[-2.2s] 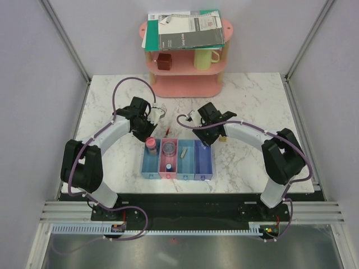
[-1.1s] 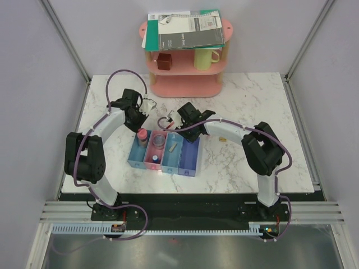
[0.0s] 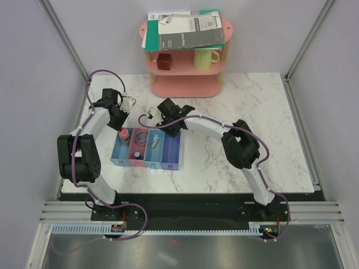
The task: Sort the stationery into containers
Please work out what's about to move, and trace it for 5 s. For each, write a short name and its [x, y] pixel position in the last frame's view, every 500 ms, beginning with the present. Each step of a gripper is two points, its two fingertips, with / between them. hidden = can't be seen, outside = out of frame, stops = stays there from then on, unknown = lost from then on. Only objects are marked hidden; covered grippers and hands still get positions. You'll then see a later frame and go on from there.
light blue bin: [121, 147] [113, 146] [108, 144] [104, 139] stops
pink bin: [138, 147] [130, 146] [123, 144] [119, 141] stops
light blue bin: [154, 149] [146, 148] [139, 146] [134, 143] stops
purple bin: [171, 151] [163, 149] [156, 148] [151, 147] stops
pink-capped tube: [125, 136] [117, 136] [111, 133] [106, 134] [104, 138] stops
clear round jar: [141, 137] [132, 136] [127, 134] [124, 130] stops
small blue glue stick: [138, 156] [130, 154] [123, 152] [118, 148] stops
long beige eraser: [155, 143] [148, 141] [141, 139] [137, 137] stops
robot's left gripper: [120, 129]/[121, 129] [112, 128]/[112, 129] [107, 126]/[108, 126] [114, 120]/[115, 120] [116, 117]/[117, 118] [108, 109]/[122, 116] [105, 110]/[121, 117] [105, 113]/[120, 120] [102, 111]/[118, 119] [104, 115]/[119, 122] [102, 116]/[118, 123]
robot's right gripper: [170, 136]/[171, 132] [161, 135]/[163, 131] [156, 133]/[158, 130] [151, 136]/[155, 125] [150, 125]/[154, 112] [181, 114]/[184, 98] [185, 129]/[182, 114] [180, 129]/[177, 116] [178, 134]/[175, 121] [170, 116]/[171, 102] [165, 117]/[167, 104]

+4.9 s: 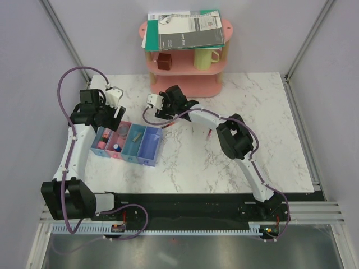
light blue bin: [103, 138] [103, 138] [103, 138] [103, 138] [103, 138] [103, 138] [105, 138] [110, 137] [123, 134] [138, 129] [143, 129]
pink bin: [118, 140] [118, 140] [118, 140] [118, 140] [118, 140] [118, 140] [121, 139] [125, 136] [139, 132] [155, 128] [160, 127]
light blue bin: [134, 143] [134, 143] [134, 143] [134, 143] [134, 143] [134, 143] [136, 141] [141, 135] [155, 131] [171, 128] [176, 127]
purple bin: [150, 146] [150, 146] [150, 146] [150, 146] [150, 146] [150, 146] [152, 143] [158, 135] [171, 131] [188, 127] [193, 126]
pink-capped tube: [104, 138] [104, 138] [104, 138] [104, 138] [104, 138] [104, 138] [106, 138] [110, 137] [123, 133] [138, 129] [143, 128]
clear round jar: [123, 130] [123, 130] [123, 130] [123, 130] [123, 130] [123, 130] [124, 129] [127, 127] [139, 123] [155, 120] [160, 119]
small blue glue stick: [117, 147] [117, 147] [117, 147] [117, 147] [117, 147] [117, 147] [120, 146] [126, 143] [139, 139] [155, 134] [159, 134]
long beige eraser: [137, 137] [137, 137] [137, 137] [137, 137] [137, 137] [137, 137] [138, 135] [142, 130] [154, 126] [169, 123] [173, 122]
red pen: [170, 125] [170, 127] [171, 134] [170, 141] [170, 144] [170, 144] [170, 144] [170, 144] [182, 143] [197, 141] [202, 139]
robot's left gripper: [103, 116]/[118, 123] [98, 116]/[114, 123] [97, 118]/[113, 124] [94, 119]/[111, 126] [90, 124]/[107, 130] [88, 120]/[104, 127] [93, 121]/[107, 128] [97, 122]/[111, 129] [104, 122]/[117, 130] [113, 122]/[125, 129] [119, 119]/[131, 127]
robot's right gripper: [164, 115]/[167, 101] [173, 125]/[176, 112] [179, 138]/[183, 125] [176, 147]/[179, 134] [162, 119]/[169, 106] [156, 131]/[162, 119] [155, 131]/[161, 119] [157, 122]/[162, 111] [176, 114]/[182, 103] [191, 115]/[198, 105] [197, 115]/[205, 105]

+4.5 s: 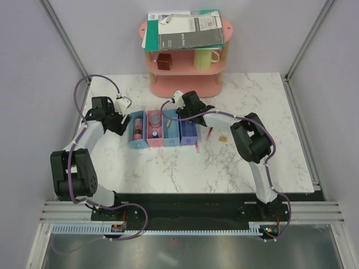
light blue bin: [138, 129] [143, 129] [149, 128] [150, 128] [150, 128] [146, 128] [140, 128] stops
pink bin: [155, 128] [160, 128] [164, 127] [166, 127] [166, 127] [161, 127] [155, 127] stops
light blue bin: [171, 128] [176, 127] [181, 127] [182, 127] [182, 127] [177, 127] [171, 128] stops
purple bin: [188, 127] [193, 126] [197, 126] [199, 126] [199, 126] [194, 126] [188, 128] stops
pink-capped tube: [138, 129] [143, 128] [148, 127] [151, 127] [150, 127] [146, 127] [140, 127] stops
clear round jar: [155, 120] [160, 119] [164, 118] [166, 118] [166, 118] [162, 118] [157, 119] stops
small blue glue stick: [155, 134] [159, 134] [163, 133] [165, 133] [165, 133] [160, 134] [153, 134] stops
long beige eraser: [169, 123] [173, 122] [177, 121] [183, 123] [183, 123] [179, 123] [174, 124] stops
red pen: [196, 141] [202, 139] [208, 137] [209, 137] [209, 137] [208, 138] [206, 138] [207, 139] [209, 139] [210, 139] [205, 119]
robot's left gripper: [113, 122]/[125, 129] [119, 119]/[131, 127] [145, 117]/[154, 127] [146, 113]/[156, 122] [138, 102]/[150, 112] [134, 103]/[146, 114] [135, 107]/[146, 118] [134, 108]/[146, 120] [134, 108]/[145, 120] [133, 104]/[144, 116] [131, 106]/[142, 120]
robot's right gripper: [191, 115]/[198, 105] [197, 115]/[205, 105] [198, 115]/[207, 104] [200, 106]/[211, 94] [212, 120]/[222, 110] [208, 126]/[217, 117] [200, 124]/[209, 115] [201, 130]/[209, 123] [203, 134]/[203, 133] [208, 138]/[208, 138] [201, 112]/[201, 112]

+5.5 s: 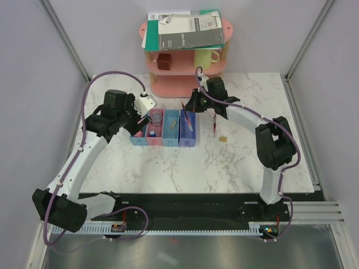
purple bin: [188, 128] [188, 128] [188, 128] [184, 129] [182, 130] stops
red pen: [187, 117] [189, 124] [191, 128] [189, 130] stops
robot's right gripper: [185, 109]/[185, 109] [187, 116]/[187, 116] [184, 120]/[190, 118] [180, 125]/[184, 123] [177, 126]/[179, 125] [175, 123]/[175, 123] [173, 127]/[173, 127] [175, 121]/[178, 119] [197, 114]/[208, 109] [205, 126]/[216, 123] [212, 128]/[218, 127]

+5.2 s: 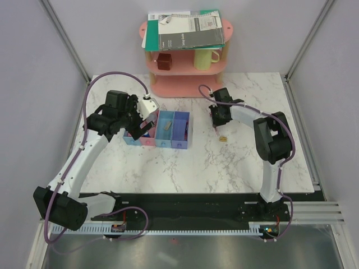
red pen: [214, 124] [206, 120] [191, 113] [182, 117] [184, 123] [180, 126] [178, 128] [176, 129] [176, 129] [176, 129] [179, 130]
robot's left gripper: [135, 113]/[146, 130] [136, 114]/[147, 131] [135, 113]/[146, 130] [135, 113]/[146, 131] [135, 114]/[145, 131] [135, 114]/[145, 131] [133, 114]/[144, 131] [111, 106]/[125, 116] [106, 110]/[121, 118] [102, 113]/[117, 121] [107, 118]/[121, 126]
robot's right gripper: [214, 126]/[216, 126] [211, 126]/[211, 126] [194, 112]/[194, 112] [183, 119]/[183, 119] [184, 124]/[184, 124] [180, 125]/[185, 125] [194, 121]/[202, 116] [227, 145]/[231, 135] [226, 149]/[228, 138] [224, 142]/[225, 132] [222, 141]/[223, 133]

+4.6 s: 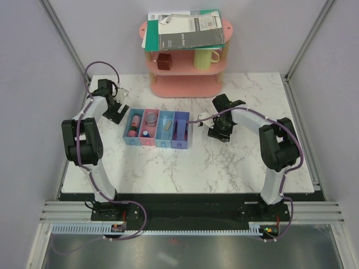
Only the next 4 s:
light blue bin: [134, 127] [137, 128] [149, 129] [158, 131] [164, 132] [167, 132] stops
pink bin: [149, 127] [153, 128] [165, 129] [174, 130] [180, 131] [184, 131] stops
light blue bin: [164, 129] [168, 130] [181, 131] [191, 132] [196, 132] [200, 132] stops
purple bin: [181, 130] [185, 131] [197, 132] [207, 132] [213, 132] [217, 132] stops
pink-capped tube: [134, 126] [138, 126] [149, 128] [158, 130] [164, 131] [167, 131] stops
clear round jar: [151, 119] [155, 120] [166, 121] [175, 122] [180, 123] [183, 123] stops
small blue glue stick: [146, 134] [149, 135] [161, 136] [171, 138] [177, 138] [181, 138] stops
long beige eraser: [168, 126] [172, 126] [183, 128] [192, 128] [197, 128] [200, 128] stops
red pen: [186, 131] [190, 132] [201, 133] [210, 133] [216, 132] [220, 132] stops
red pen: [176, 129] [179, 130] [191, 132] [202, 132] [209, 132] [212, 132] stops
robot's left gripper: [102, 114]/[117, 123] [108, 118]/[122, 126] [127, 118]/[139, 128] [135, 121]/[147, 132] [144, 119]/[155, 131] [148, 117]/[158, 129] [146, 111]/[158, 124] [138, 96]/[153, 111] [123, 102]/[142, 118]
robot's right gripper: [223, 142]/[225, 131] [222, 140]/[223, 135] [225, 134]/[225, 134] [221, 103]/[221, 103] [203, 117]/[203, 117] [200, 128]/[200, 128] [199, 132]/[201, 129] [197, 132]/[208, 117] [227, 120]/[244, 104]

